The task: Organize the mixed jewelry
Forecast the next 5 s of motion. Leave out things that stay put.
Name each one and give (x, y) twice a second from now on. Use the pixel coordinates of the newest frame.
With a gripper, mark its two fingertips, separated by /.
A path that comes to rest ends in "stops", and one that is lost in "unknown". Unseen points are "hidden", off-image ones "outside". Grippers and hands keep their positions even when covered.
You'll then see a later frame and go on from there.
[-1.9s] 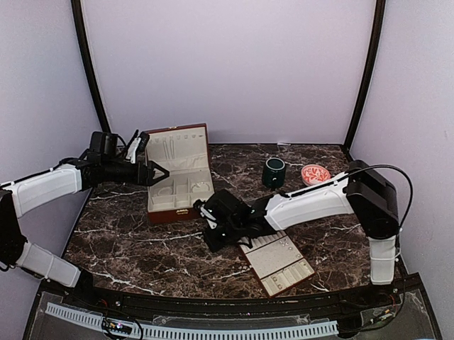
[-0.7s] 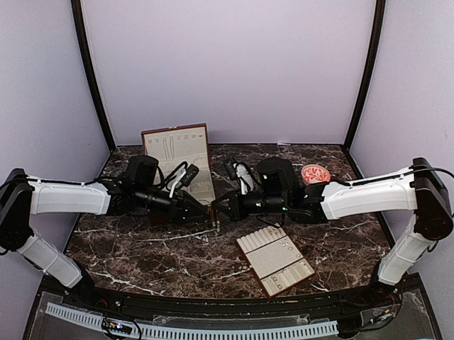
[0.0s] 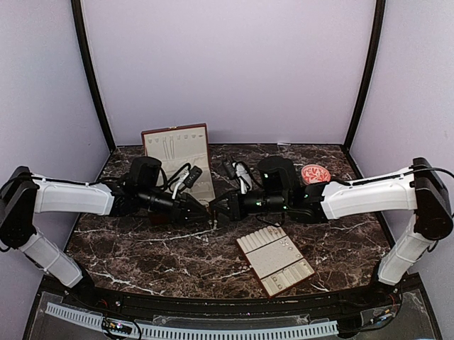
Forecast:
robot's left gripper: (209, 214)/(210, 217) (211, 212)/(211, 215) (212, 211)/(212, 212) (212, 207)/(212, 208) stops
robot's right gripper: (210, 205)/(210, 205) (209, 205)/(209, 205) (209, 206)/(211, 205) (216, 217)/(223, 215) (215, 220)/(221, 217) (210, 220)/(215, 217) (207, 216)/(212, 213) (209, 221)/(214, 218) (210, 222)/(214, 220) (209, 218)/(213, 215) (207, 215)/(210, 213)

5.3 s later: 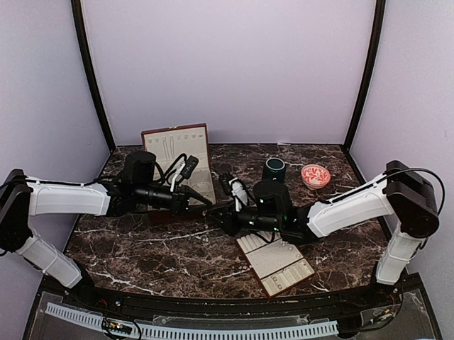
thin chain necklace with charms: (205, 215) (206, 217) (206, 217) (206, 216) (206, 216) (205, 217) (208, 217) (218, 220) (226, 224) (232, 219) (235, 207)
robot's left gripper: (211, 205)/(211, 205) (211, 205)/(211, 205) (210, 204)/(210, 205) (208, 202)/(208, 203) (208, 203)/(208, 204) (209, 202)/(209, 202) (208, 201)/(208, 202) (205, 198)/(206, 200) (175, 186)/(186, 189) (139, 193)/(156, 189) (148, 203)/(153, 202)
robot's right gripper: (205, 215)/(208, 213) (203, 213)/(205, 212) (204, 215)/(208, 213) (212, 210)/(217, 207) (206, 213)/(209, 211) (203, 214)/(204, 213) (206, 213)/(206, 213) (219, 209)/(219, 209) (225, 210)/(225, 210) (232, 200)/(232, 200) (235, 184)/(235, 184)

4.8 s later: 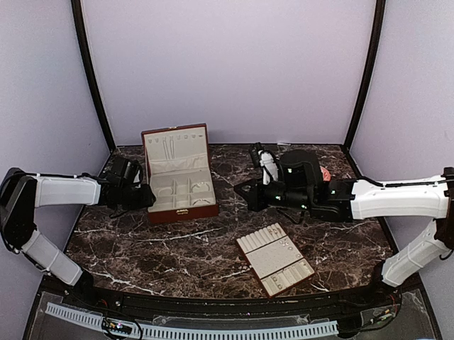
brown jewelry box with cream lining: (179, 176) (186, 185) (200, 201) (203, 209) stops
thin chain necklace with charms: (236, 210) (232, 198) (230, 187) (231, 188) (233, 183) (234, 179) (233, 178) (230, 177) (228, 170) (221, 160) (217, 160)
robot's left gripper: (145, 200)/(154, 198) (148, 207)/(151, 207) (162, 229)/(165, 229) (164, 200)/(176, 204) (197, 184)/(203, 193) (207, 184)/(212, 194) (206, 188)/(210, 196) (206, 196)/(206, 197) (205, 202)/(205, 203) (201, 185)/(206, 195) (202, 191)/(207, 200)
robot's right gripper: (236, 188)/(236, 188) (233, 172)/(233, 172) (230, 154)/(230, 154) (231, 156)/(231, 156) (235, 149)/(235, 149) (234, 146)/(234, 146) (233, 143)/(233, 143) (231, 144)/(231, 144) (225, 134)/(225, 134) (219, 125)/(219, 125) (217, 126)/(217, 126)

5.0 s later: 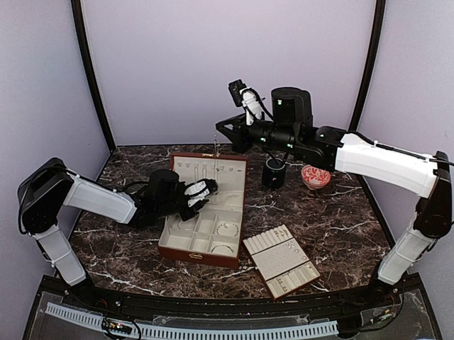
thin chain necklace with charms: (216, 160) (218, 167) (211, 157) (211, 168) (211, 163) (210, 166) (211, 175) (211, 180) (211, 182) (212, 185) (212, 186)
robot's left gripper: (202, 192)/(207, 200) (204, 196)/(205, 197) (205, 199)/(205, 200) (204, 201)/(204, 202) (205, 204)/(206, 205) stops
robot's right gripper: (217, 126)/(217, 126) (214, 131)/(214, 131) (210, 125)/(210, 125) (209, 135)/(209, 135) (208, 129)/(208, 129) (206, 133)/(206, 133) (208, 151)/(208, 151) (210, 159)/(210, 159) (209, 161)/(209, 161) (209, 174)/(209, 174) (212, 175)/(212, 175)

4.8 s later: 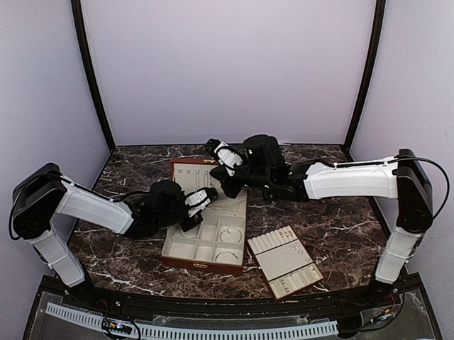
robot's left gripper: (206, 206)/(206, 207) (207, 208)/(208, 209) (208, 209)/(208, 210) (208, 209)/(209, 210) (209, 205)/(213, 212) (203, 187)/(209, 194) (205, 189)/(210, 193) (209, 188)/(214, 191) (211, 187)/(215, 189) (214, 190)/(216, 191) (212, 183)/(213, 183)
robot's right gripper: (211, 174)/(211, 174) (212, 173)/(212, 173) (209, 171)/(209, 171) (215, 185)/(215, 185) (219, 189)/(219, 189) (217, 179)/(217, 179) (216, 181)/(216, 181) (216, 181)/(216, 181) (216, 182)/(216, 182) (216, 181)/(216, 181) (221, 176)/(221, 176)

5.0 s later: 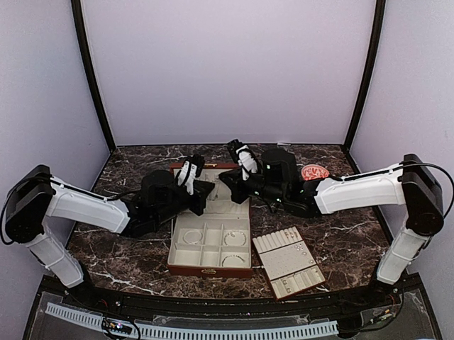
robot's left gripper: (212, 184)/(213, 184) (209, 179)/(210, 179) (209, 175)/(210, 175) (210, 176)/(211, 176) (207, 177)/(208, 177) (208, 180)/(209, 180) (208, 182)/(209, 182) (208, 185)/(209, 185) (203, 185)/(213, 188) (178, 187)/(191, 190) (151, 226)/(166, 224)
robot's right gripper: (221, 176)/(221, 176) (220, 173)/(220, 173) (220, 173)/(220, 173) (219, 171)/(219, 171) (218, 170)/(218, 170) (218, 171)/(218, 171) (219, 175)/(219, 175) (219, 178)/(219, 178) (212, 179)/(221, 174) (235, 192)/(244, 186) (295, 245)/(306, 242)

